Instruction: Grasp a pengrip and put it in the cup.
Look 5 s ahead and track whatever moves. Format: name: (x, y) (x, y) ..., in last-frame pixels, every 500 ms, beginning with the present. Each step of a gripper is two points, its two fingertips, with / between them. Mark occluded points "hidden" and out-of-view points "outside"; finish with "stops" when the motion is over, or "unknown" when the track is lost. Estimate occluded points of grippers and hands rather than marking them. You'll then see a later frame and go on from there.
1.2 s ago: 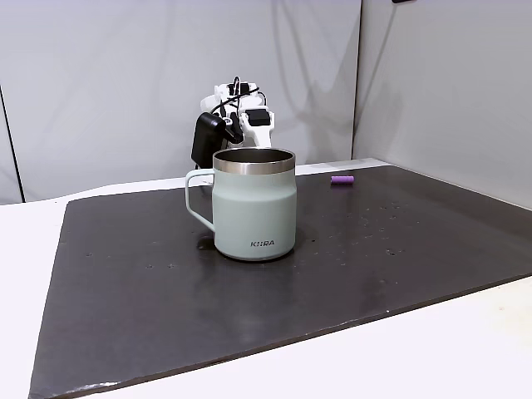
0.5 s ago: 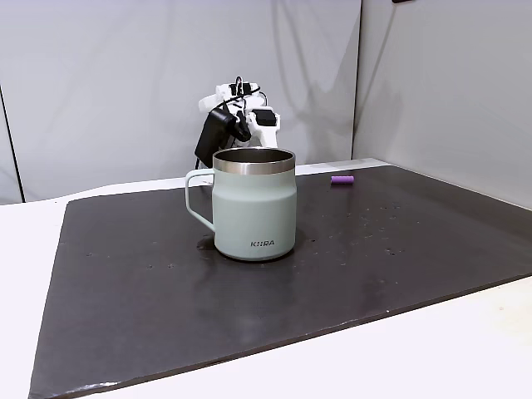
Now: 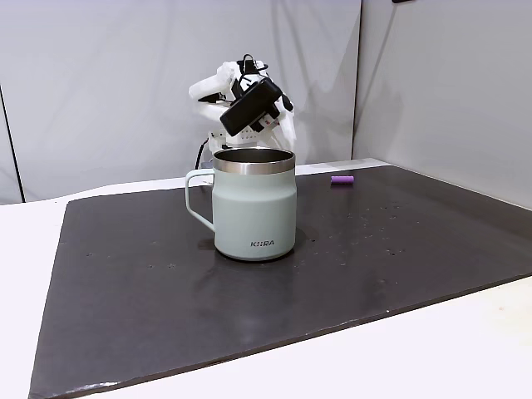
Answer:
purple pen grip: (343, 180) (343, 180) (343, 180) (343, 180) (343, 180) (343, 180) (343, 180) (341, 180) (340, 170) (336, 154) (296, 111)
white robot gripper: (290, 153)/(293, 152) (303, 140)/(307, 137) (329, 131)/(333, 127) (330, 146)/(334, 141) (331, 162)/(335, 155) (338, 174)/(340, 166) (346, 185)/(346, 175) (344, 185)/(344, 179) (343, 174)/(346, 169) (339, 158)/(345, 153) (295, 116)/(303, 109)

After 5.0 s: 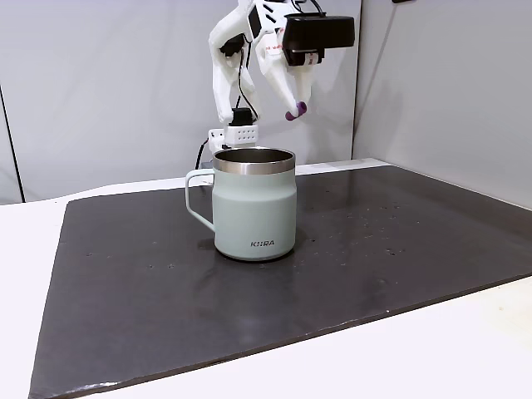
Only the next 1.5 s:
purple pen grip: (296, 111) (265, 94) (256, 99) (257, 114)
white robot gripper: (295, 116)/(303, 109) (262, 97)/(272, 91) (252, 102)/(262, 97) (251, 116)/(264, 114)

